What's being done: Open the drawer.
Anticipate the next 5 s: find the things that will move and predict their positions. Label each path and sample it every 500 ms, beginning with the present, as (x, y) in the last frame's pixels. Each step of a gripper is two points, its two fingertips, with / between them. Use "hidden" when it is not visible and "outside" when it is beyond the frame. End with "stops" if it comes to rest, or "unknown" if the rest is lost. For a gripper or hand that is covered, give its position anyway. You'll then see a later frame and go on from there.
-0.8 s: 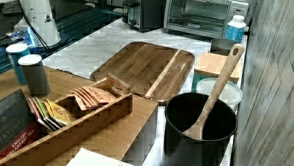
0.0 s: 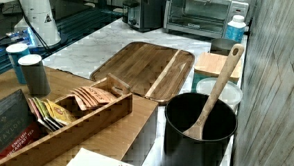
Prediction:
wooden drawer with black handle: (77, 113) (77, 113) (77, 113) (77, 113) (77, 113) (77, 113) (77, 113) (77, 113) (79, 111) (82, 108) (85, 104)
black robot gripper: outside outside outside outside (93, 64)/(118, 54) (93, 78)/(115, 71) (93, 84)/(115, 76) (93, 88)/(115, 79) (95, 89)/(117, 79) (100, 86)/(123, 76) (105, 83)/(128, 73)

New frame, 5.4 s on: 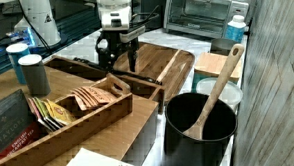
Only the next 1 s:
wooden drawer with black handle: (88, 101) (103, 87) (111, 78)
black robot gripper: (108, 80)/(133, 71) (120, 70)/(140, 62) (126, 64)/(144, 57)

